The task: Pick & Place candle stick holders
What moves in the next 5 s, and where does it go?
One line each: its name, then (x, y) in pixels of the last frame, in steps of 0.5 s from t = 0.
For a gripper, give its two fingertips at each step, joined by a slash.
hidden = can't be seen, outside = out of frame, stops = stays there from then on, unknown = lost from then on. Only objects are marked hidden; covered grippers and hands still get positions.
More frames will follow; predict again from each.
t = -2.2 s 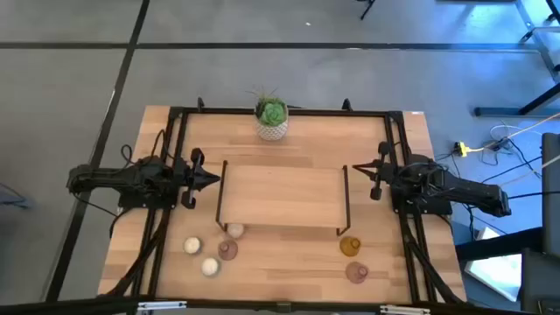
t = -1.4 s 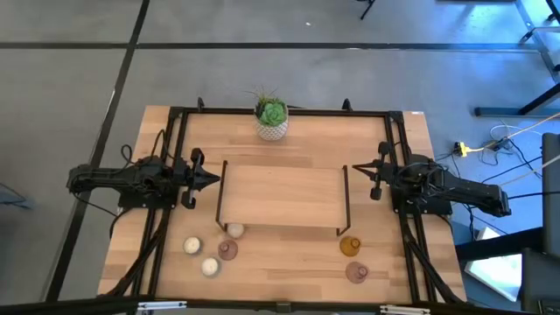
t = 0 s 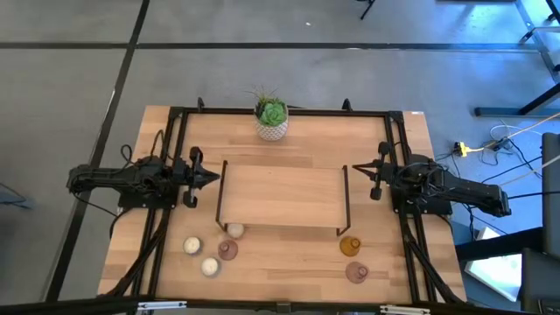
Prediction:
robot's left gripper: (220, 174)/(220, 174) (195, 143)/(195, 144) (190, 173)/(189, 174) (235, 207)/(235, 208) (257, 211)/(257, 212) (209, 263)/(209, 264) (220, 274)/(220, 274) (218, 257)/(218, 257) (222, 262)/(222, 262) (227, 247)/(227, 252) (212, 257)/(213, 264)
robot's right gripper: (352, 167)/(352, 166) (360, 161)/(360, 161) (398, 143)/(398, 142) (391, 150)/(390, 150) (357, 148)/(357, 148) (357, 153)/(357, 153) (357, 144)/(357, 144) (354, 141)/(354, 136) (352, 136)/(353, 128) stops

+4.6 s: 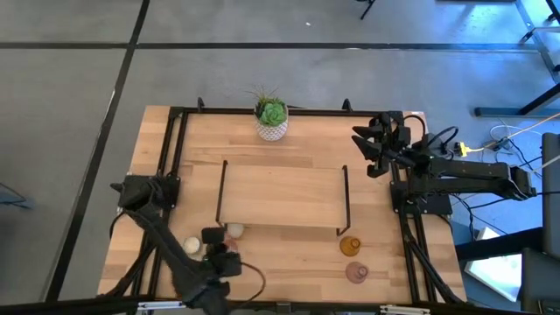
robot's left gripper: (228, 246)/(228, 252) (212, 258)/(213, 266) (222, 251)/(224, 263) (222, 250)/(223, 262) (227, 251)/(228, 262) (219, 244)/(219, 255) (225, 251)/(225, 256) (229, 260)/(229, 262) (246, 254)/(246, 256) (270, 212)/(269, 213) (271, 186)/(271, 188)
robot's right gripper: (352, 135)/(353, 127) (352, 133)/(353, 125) (352, 132)/(353, 124) (352, 132)/(353, 124) (340, 142)/(342, 135) stops

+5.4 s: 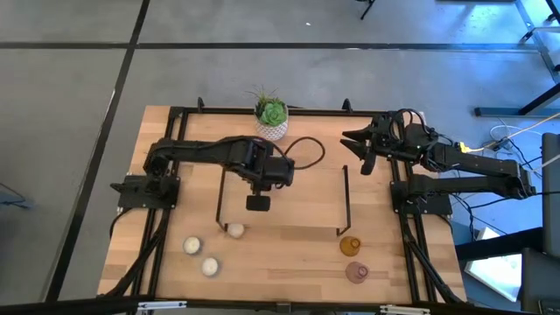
robot's left gripper: (267, 181)/(267, 183) (245, 175)/(246, 177) (239, 173)/(239, 174) (239, 173)/(239, 175) (239, 172)/(240, 175) (239, 171)/(240, 176) (240, 171)/(240, 176) (243, 170)/(244, 179) (234, 209)/(234, 218) (206, 237)/(208, 246) (185, 235)/(188, 242)

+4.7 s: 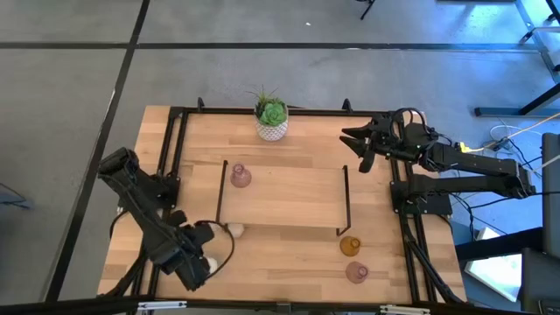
pink glass candle holder: (241, 176) (241, 176) (243, 177) (246, 179) (250, 179) (250, 179) (250, 178) (251, 176) stops
wooden shelf with black legs: (283, 197) (283, 197) (289, 197) (294, 197) stops
beige candle holder: (235, 230) (235, 230) (239, 230) (242, 229) (245, 227) stops
robot's left gripper: (191, 238)/(194, 246) (187, 236)/(190, 243) (214, 246)/(215, 253) (235, 248)/(235, 256) (229, 254)/(229, 263) (249, 249)/(249, 253) (247, 237)/(247, 237) (234, 235)/(234, 235) (250, 242)/(249, 244) (230, 229)/(230, 234) (226, 225)/(228, 228)

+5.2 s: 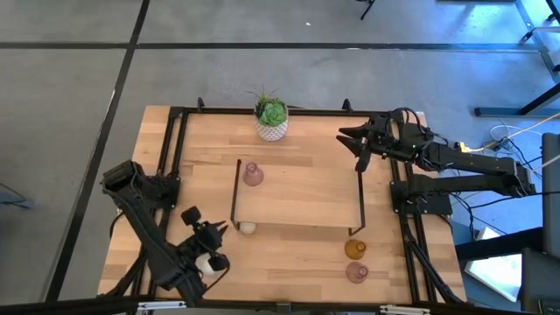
robot's left gripper: (226, 221)/(228, 224) (209, 193)/(211, 195) (211, 194)/(211, 195) (219, 198)/(220, 201) (232, 196)/(233, 200) (237, 195)/(239, 198) (240, 194)/(241, 195) (239, 195)/(239, 195) (237, 191)/(237, 191) (228, 171)/(228, 171) (223, 165)/(223, 165)
robot's right gripper: (336, 136)/(338, 129) (335, 136)/(338, 129) (335, 136)/(338, 129) (329, 135)/(332, 129) (329, 135)/(332, 129) (329, 135)/(332, 129) (329, 135)/(332, 129) (329, 135)/(332, 129) (329, 142)/(331, 136) (358, 143)/(359, 142) (384, 170)/(384, 170)

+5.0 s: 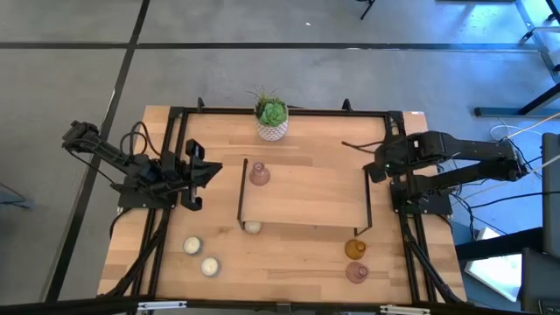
pink glass candle holder: (260, 174) (260, 174) (255, 174) (246, 174) (239, 174) stops
wooden shelf with black legs: (305, 195) (305, 195) (300, 195) (291, 195) (284, 195) stops
robot's left gripper: (223, 165)/(223, 165) (222, 167)/(222, 167) (222, 169)/(222, 169) (222, 169)/(222, 169) (222, 169)/(222, 169) (221, 182)/(221, 182) (254, 222)/(254, 222) (262, 258)/(262, 258) (248, 245)/(248, 246) (252, 243)/(250, 249) (255, 235)/(254, 242)
robot's right gripper: (384, 170)/(384, 170) (375, 187)/(375, 186) (363, 192)/(363, 192) (355, 184)/(355, 184) (347, 179)/(347, 179) (347, 166)/(347, 166) (344, 160)/(344, 160) (344, 164)/(344, 164) stops

